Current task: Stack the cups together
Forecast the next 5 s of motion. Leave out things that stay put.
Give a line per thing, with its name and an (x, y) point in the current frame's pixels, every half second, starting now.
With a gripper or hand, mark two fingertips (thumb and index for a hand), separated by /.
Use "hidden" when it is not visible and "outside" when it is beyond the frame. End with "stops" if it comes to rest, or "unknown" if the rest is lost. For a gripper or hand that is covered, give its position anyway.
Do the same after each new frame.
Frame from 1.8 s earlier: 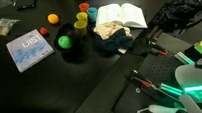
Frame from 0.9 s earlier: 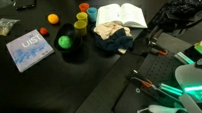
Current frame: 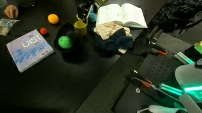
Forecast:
yellow cup: (81, 28) (81, 28) (81, 28) (81, 28) (81, 28) (83, 28) (85, 27) (85, 21) (86, 11) (89, 4) (91, 2)
clear plastic snack bag: (6, 26) (6, 26) (5, 27) (5, 23) (6, 21) (4, 23) (3, 23) (9, 16) (17, 8) hidden hidden
human hand: (17, 17)/(12, 18) (11, 19)/(9, 19) (11, 19)/(9, 20) (8, 14)/(6, 16) (11, 14)/(9, 14) (11, 16)/(8, 16) (8, 16)/(6, 17) (13, 14)/(10, 16) (21, 13)/(17, 15) outside outside
gripper: (94, 14)/(85, 23) (87, 21)/(78, 29) (89, 18)/(79, 25) (92, 18)/(82, 25) (93, 21)/(83, 27) (92, 25)/(87, 28) (91, 25)/(90, 26) (91, 22)/(90, 22) (93, 3)/(92, 4) outside (97, 0)/(96, 1)

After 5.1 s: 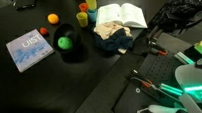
yellow cup: (91, 3) (92, 10) (92, 12) stops
gripper: (97, 2)/(96, 2) (97, 7)/(95, 7) (97, 10)/(90, 12) (95, 1)/(83, 6) outside/(79, 7) outside/(76, 8) (80, 2)/(74, 10) (84, 4)/(77, 13) (85, 2)/(78, 10) (86, 5)/(78, 12) (83, 8)/(76, 13)

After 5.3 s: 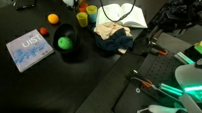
orange cup: (83, 9) (84, 7) (84, 2) (86, 0) (88, 0) (90, 2) (91, 5) (92, 8) stops
gripper: (81, 10)/(77, 13) (81, 9)/(81, 9) outside outside outside (86, 2)/(85, 3) (86, 5)/(86, 6) (87, 6)/(85, 7) (87, 1)/(81, 7) outside/(74, 6) (83, 2)/(74, 10)

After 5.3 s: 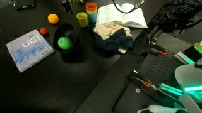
yellow cup: (82, 19) (82, 19) (82, 19) (83, 19) (82, 15) (79, 5) hidden (87, 0) (90, 0) (91, 2) (91, 6)
gripper: (82, 7)/(73, 14) (82, 12)/(74, 20) (83, 18)/(77, 23) (81, 21)/(80, 22) (78, 17)/(77, 17) (76, 2)/(75, 2) outside outside outside (87, 2)/(86, 2) outside/(82, 2)

